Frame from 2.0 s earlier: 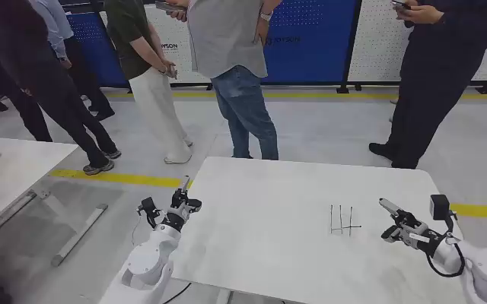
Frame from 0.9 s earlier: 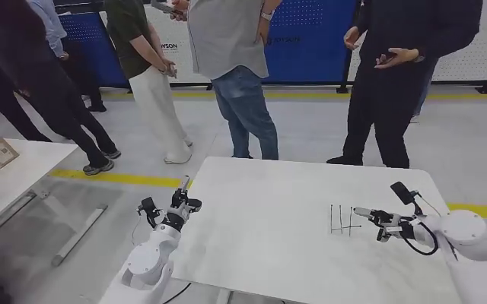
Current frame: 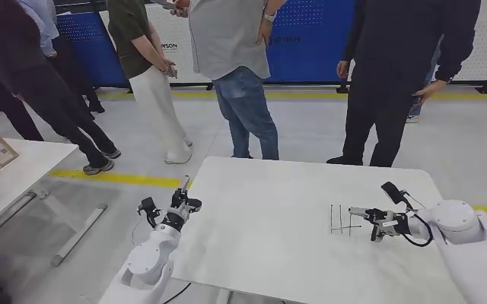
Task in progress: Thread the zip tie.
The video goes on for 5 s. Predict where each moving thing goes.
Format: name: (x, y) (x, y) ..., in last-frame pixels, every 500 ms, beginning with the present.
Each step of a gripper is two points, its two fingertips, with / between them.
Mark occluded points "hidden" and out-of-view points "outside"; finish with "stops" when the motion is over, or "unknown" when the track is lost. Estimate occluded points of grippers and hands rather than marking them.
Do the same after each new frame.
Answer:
black zip tie: (346, 228) (346, 228) (346, 228) (346, 228) (348, 227) (351, 225) (348, 223) (342, 219) (335, 215) (333, 215) (330, 214)
robot's left gripper: (195, 200)/(186, 175) (195, 200)/(186, 175) (195, 200)/(186, 175) (195, 200)/(186, 175) (195, 200)/(186, 175) (195, 200)/(186, 175) (195, 200)/(186, 175) (195, 200)/(186, 175) (195, 200)/(186, 175) (204, 199)/(198, 175) (235, 216)/(245, 198)
robot's right gripper: (349, 209)/(370, 235) (351, 214)/(366, 233) (355, 219)/(364, 230) (354, 221)/(361, 230) (357, 224)/(357, 225) (362, 221)/(362, 221) (358, 217)/(358, 217) (353, 217)/(353, 218) (352, 213)/(352, 213) (347, 214)/(347, 214) (347, 214)/(347, 214)

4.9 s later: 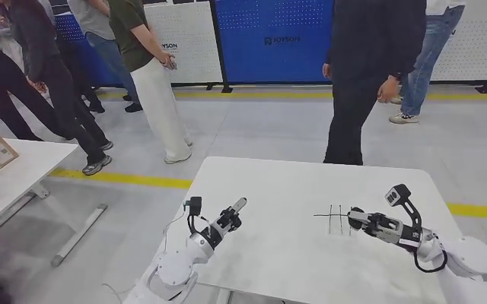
black zip tie: (333, 215) (322, 211) (314, 210) (304, 209) (297, 214) (294, 216) stops
robot's left gripper: (235, 216)/(245, 198) (243, 219)/(251, 202) (259, 226)/(269, 209) (270, 228)/(283, 215) (281, 227)/(293, 212) (284, 225)/(297, 207) (286, 222)/(297, 204) (289, 221)/(298, 207) (297, 213)/(297, 212) stops
robot's right gripper: (347, 214)/(347, 214) (336, 211)/(336, 211) (325, 211)/(325, 211) (316, 209)/(316, 210) (309, 214)/(309, 214) (306, 215)/(306, 215) (306, 215)/(306, 215) (306, 215)/(306, 215) (306, 215)/(306, 215) (306, 215)/(306, 215) (308, 211)/(308, 219)

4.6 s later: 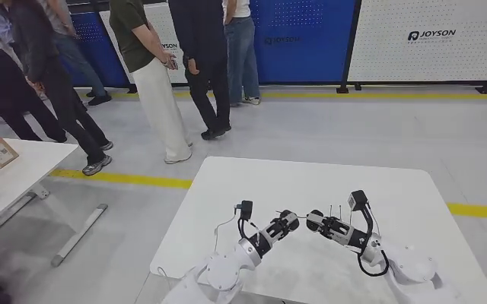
black zip tie: (293, 216) (291, 217) (289, 219) (287, 209) (282, 201) (274, 196) (275, 207) (275, 207) (276, 199) stops
robot's left gripper: (296, 213)/(296, 213) (296, 213)/(296, 213) (293, 216)/(293, 216) (291, 208)/(291, 208) (286, 199)/(286, 199) (272, 187)/(272, 186) (279, 206)/(279, 206) (279, 205)/(279, 204) (280, 196)/(280, 196) stops
robot's right gripper: (306, 215)/(306, 215) (315, 210)/(313, 220) (339, 210)/(329, 226) stops

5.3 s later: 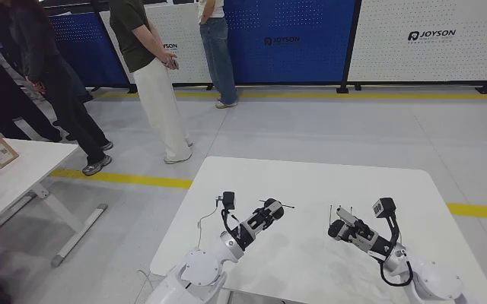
black zip tie: (277, 204) (278, 204) (274, 215) (273, 208) (274, 200) (274, 204) stops
robot's left gripper: (280, 201)/(281, 201) (281, 201)/(281, 201) (277, 217)/(277, 217) (280, 209)/(281, 209) (278, 198)/(277, 198) (282, 202)/(282, 202) (278, 206)/(278, 206) stops
robot's right gripper: (339, 210)/(329, 226) (339, 210)/(329, 226) (339, 210)/(329, 226) (339, 210)/(329, 226) (339, 210)/(329, 226) (339, 210)/(329, 226) (339, 210)/(329, 226) (339, 210)/(329, 226) (339, 210)/(329, 226) (330, 212)/(325, 228) (323, 216)/(341, 223)

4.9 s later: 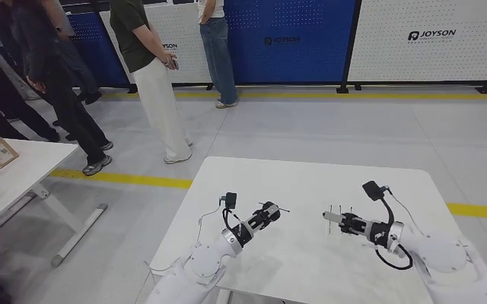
robot's right gripper: (324, 214)/(341, 222) (323, 215)/(341, 222) (330, 206)/(364, 213) (329, 206)/(361, 213) (319, 207)/(349, 210) (320, 205)/(354, 209) (321, 207)/(357, 209) (320, 211)/(354, 211) (320, 209)/(354, 210) (328, 212)/(346, 214) (331, 214)/(348, 217)

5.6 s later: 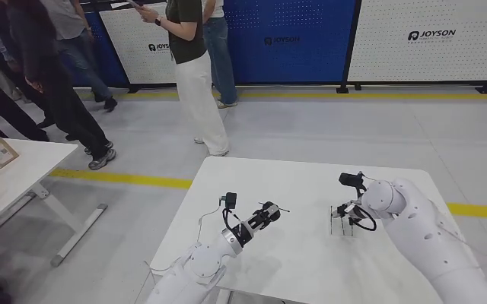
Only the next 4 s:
black zip tie: (342, 220) (342, 220) (342, 219) (341, 218) (342, 216) (344, 210) (346, 203) (349, 207) (351, 210)
robot's right gripper: (330, 215)/(349, 219) (332, 216)/(346, 218) (332, 217)/(347, 220) (338, 217)/(338, 217) (337, 214)/(337, 214) (340, 213)/(340, 213) (347, 198)/(347, 198) (345, 201)/(346, 201) (353, 199)/(353, 199)

